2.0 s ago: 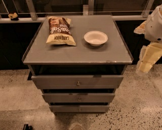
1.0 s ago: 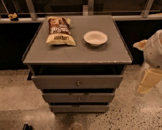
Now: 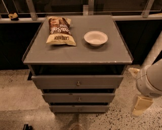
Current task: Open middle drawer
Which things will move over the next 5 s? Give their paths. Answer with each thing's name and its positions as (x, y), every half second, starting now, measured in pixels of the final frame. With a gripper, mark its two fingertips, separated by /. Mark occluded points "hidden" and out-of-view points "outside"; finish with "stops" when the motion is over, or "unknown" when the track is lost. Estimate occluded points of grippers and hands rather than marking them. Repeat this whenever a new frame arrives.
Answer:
robot gripper: (129, 69)/(134, 116) (128, 74)/(130, 116) (129, 76)/(129, 116) (135, 85)/(136, 126) (135, 93)/(136, 129) (132, 101)/(132, 129) (129, 109)/(129, 129) (126, 108)/(126, 129) (123, 108)/(123, 129) (116, 111)/(116, 129) (112, 109)/(112, 129)

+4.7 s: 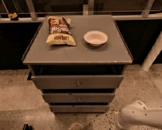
robot gripper: (114, 112)/(114, 129) (111, 108)/(111, 129) (108, 103)/(108, 129) (106, 100)/(104, 128) (103, 102)/(99, 128) (103, 101)/(99, 127) (103, 99)/(97, 124) (103, 95)/(95, 119) (100, 91)/(92, 113) (98, 91)/(92, 112) (97, 90)/(92, 110)

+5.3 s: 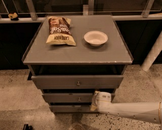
gray drawer with metal knob: (78, 95) (78, 95) (78, 96) (78, 96) (78, 97) (78, 97) (78, 98) (78, 98) (78, 99) (78, 99) (78, 100)
robot gripper: (96, 90)/(92, 110) (95, 92)/(92, 105) (95, 94)/(93, 102) (95, 94)/(93, 102) (95, 93)/(94, 103) (96, 94)/(94, 104) (96, 95)/(94, 105) (96, 95)/(94, 105) (96, 96)/(94, 106) (96, 97)/(94, 107) (96, 99)/(94, 107)

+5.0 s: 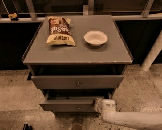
gray drawer with metal knob: (78, 100) (78, 101) (78, 102) (78, 103) (78, 104) (78, 105) (78, 105) (78, 106) (78, 107) stops
robot gripper: (96, 99)/(94, 107) (96, 100)/(94, 109) (97, 102)/(95, 112) (97, 104)/(95, 114) (97, 106)/(95, 116) (97, 107)/(95, 117) (98, 108)/(96, 119) (98, 110)/(96, 120) (99, 111)/(97, 121) (99, 112)/(97, 122) (99, 113)/(97, 123)

